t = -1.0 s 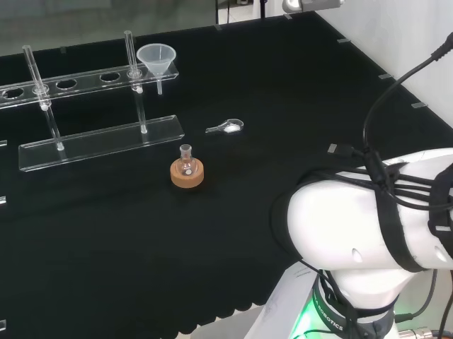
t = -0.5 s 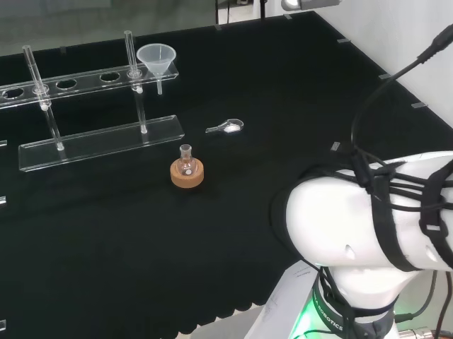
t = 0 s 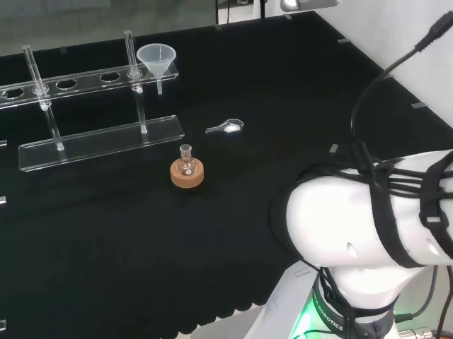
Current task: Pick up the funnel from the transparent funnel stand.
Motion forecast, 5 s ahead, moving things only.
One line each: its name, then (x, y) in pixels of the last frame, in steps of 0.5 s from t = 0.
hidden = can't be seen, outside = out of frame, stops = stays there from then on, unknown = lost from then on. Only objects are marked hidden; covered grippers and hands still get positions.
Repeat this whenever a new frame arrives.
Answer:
robot's hand: outside outside outside outside (165, 10) (154, 28) (150, 36) (148, 45) (147, 51) (156, 57) (155, 58)

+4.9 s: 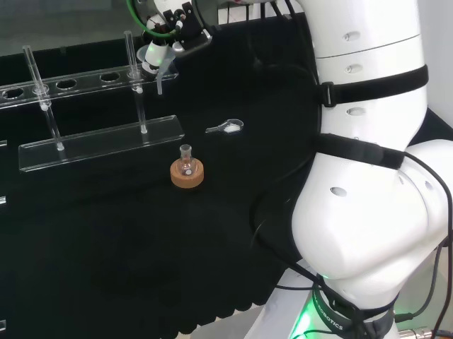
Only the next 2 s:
translucent plastic funnel: (157, 61) (157, 60) (153, 48) (151, 28) (151, 16)
robot's hand: (155, 57) (156, 59) (157, 48) (154, 25) (162, 15)

